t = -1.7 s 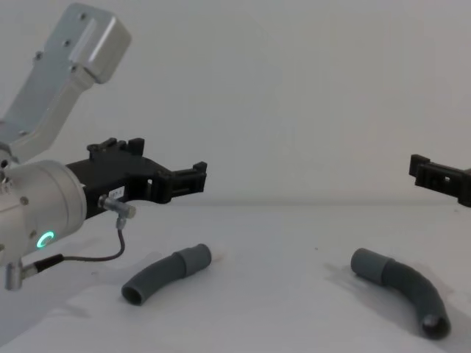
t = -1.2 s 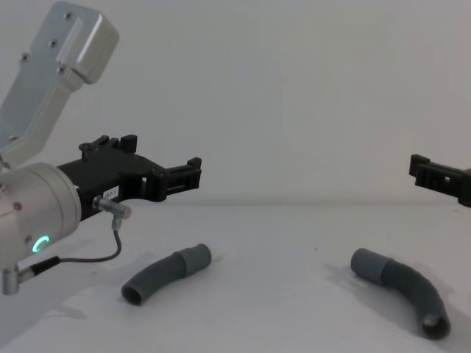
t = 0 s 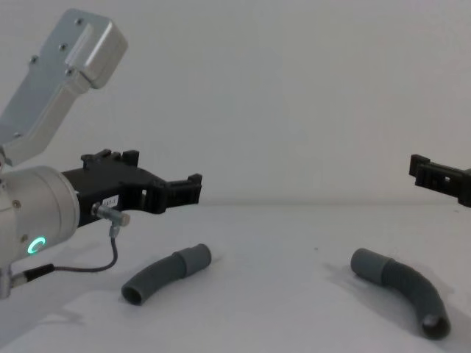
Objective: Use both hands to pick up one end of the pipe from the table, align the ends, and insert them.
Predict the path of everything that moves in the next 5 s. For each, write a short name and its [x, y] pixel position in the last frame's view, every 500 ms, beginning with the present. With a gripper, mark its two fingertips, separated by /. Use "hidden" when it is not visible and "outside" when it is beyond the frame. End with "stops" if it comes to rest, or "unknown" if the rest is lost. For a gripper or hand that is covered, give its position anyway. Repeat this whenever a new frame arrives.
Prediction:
robot's left gripper: [137, 156]/[197, 182] [140, 186]/[194, 217] [146, 210]/[195, 244] [146, 224]/[192, 258] [145, 235]/[191, 268] [146, 243]/[192, 275] [155, 251]/[192, 276] [165, 259]/[182, 271] stops
robot's right gripper: [412, 160]/outside [412, 160]/outside [412, 160]/outside [412, 160]/outside [412, 160]/outside [412, 160]/outside [412, 160]/outside [412, 160]/outside [412, 160]/outside [394, 169]/[459, 155] [376, 199]/[441, 185]

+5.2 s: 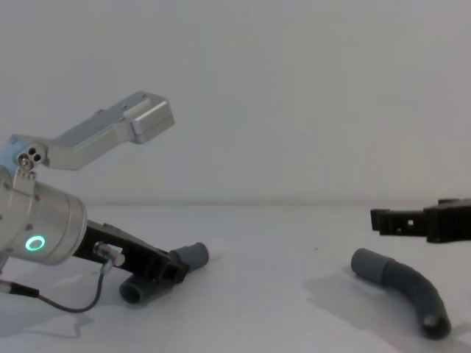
gray hose with white connector: [169, 268] [169, 268] [169, 268] [169, 268] [169, 268] [169, 268] [169, 268] [170, 268] [179, 240] [194, 213] [199, 210]
gray hose with gray socket: [407, 284] [407, 284] [407, 284] [407, 284] [407, 284] [405, 284] [397, 287] [398, 288] [396, 268] [393, 246] [398, 254]
robot's left gripper: [166, 260]/[182, 270] [166, 260]/[182, 270] [166, 260]/[182, 270] [166, 260]/[182, 270] [166, 260]/[182, 270] [166, 260]/[182, 270] [166, 260]/[182, 270] [166, 260]/[182, 270] [174, 236]/[190, 247] [192, 203]/[207, 214] [201, 200]/[213, 214]
robot's right gripper: [373, 214]/[438, 200] [371, 243]/[435, 227] [372, 265]/[435, 249] [368, 275]/[429, 259] [367, 280]/[428, 265] [366, 285]/[422, 272] [378, 284]/[408, 277] [390, 282]/[400, 279] [386, 263]/[395, 260] [377, 234]/[386, 230] [383, 245]/[389, 238]

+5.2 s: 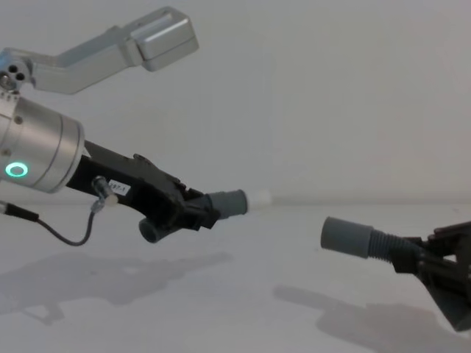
gray hose with white connector: [201, 211] [210, 222] [222, 232] [232, 236] [235, 237] [234, 240] [233, 244] [236, 245] [244, 245] [256, 245] [263, 242]
robot's left gripper: [202, 203]/[213, 217] [211, 213]/[220, 230] [226, 224]/[234, 242] [236, 227]/[244, 246] [238, 229]/[247, 249] [237, 233]/[245, 253] [236, 235]/[245, 255] [237, 236]/[246, 256] [245, 239]/[254, 259] [260, 243]/[268, 263] [267, 233]/[275, 253]
robot's right gripper: [391, 255]/[396, 246] [402, 265]/[405, 254] [402, 261]/[405, 250] [398, 264]/[401, 253] [396, 266]/[399, 256] [394, 264]/[398, 254] [392, 261]/[396, 252] [392, 263]/[395, 254] [391, 261]/[395, 252] [391, 245]/[394, 236] [393, 243]/[396, 234]

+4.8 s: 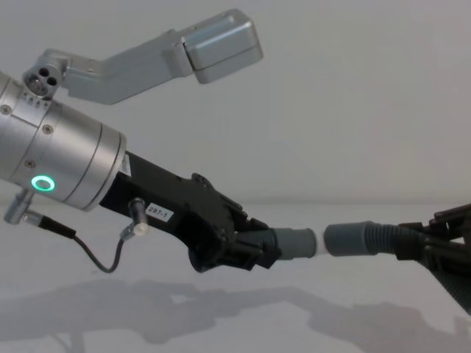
gray hose with white connector: [263, 244] [262, 238] [260, 235] [260, 237] [257, 239] [253, 239] [250, 240] [244, 243] [235, 246] [236, 245] [225, 246]
gray hose with gray socket: [404, 251] [406, 253] [409, 255] [410, 256] [408, 252] [406, 250] [407, 252] [408, 254] [411, 257] [408, 260] [407, 262]
robot's left gripper: [265, 237]/[274, 257] [265, 228]/[274, 248] [262, 226]/[270, 246] [263, 228]/[271, 248] [260, 230]/[268, 250] [254, 228]/[262, 248] [255, 227]/[262, 247] [244, 232]/[250, 254] [235, 234]/[240, 255] [236, 232]/[242, 254] [226, 234]/[231, 256]
robot's right gripper: [392, 242]/[395, 233] [396, 247]/[400, 238] [401, 251]/[404, 242] [402, 252]/[405, 243] [401, 248]/[403, 238] [400, 243]/[402, 234] [400, 245]/[402, 236] [406, 248]/[406, 239] [411, 252]/[411, 243] [407, 254]/[407, 245] [406, 256]/[406, 247]

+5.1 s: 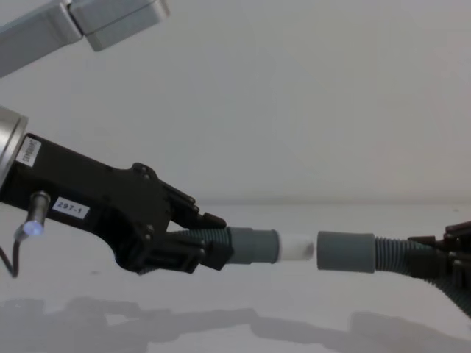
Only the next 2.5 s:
gray hose with gray socket: [407, 262] [404, 263] [400, 266] [395, 269] [391, 267] [387, 263]
robot's right gripper: [406, 257]/[406, 248] [403, 258]/[403, 249] [398, 261]/[398, 252] [391, 263]/[392, 254] [382, 257]/[383, 249] [378, 250]/[378, 242]

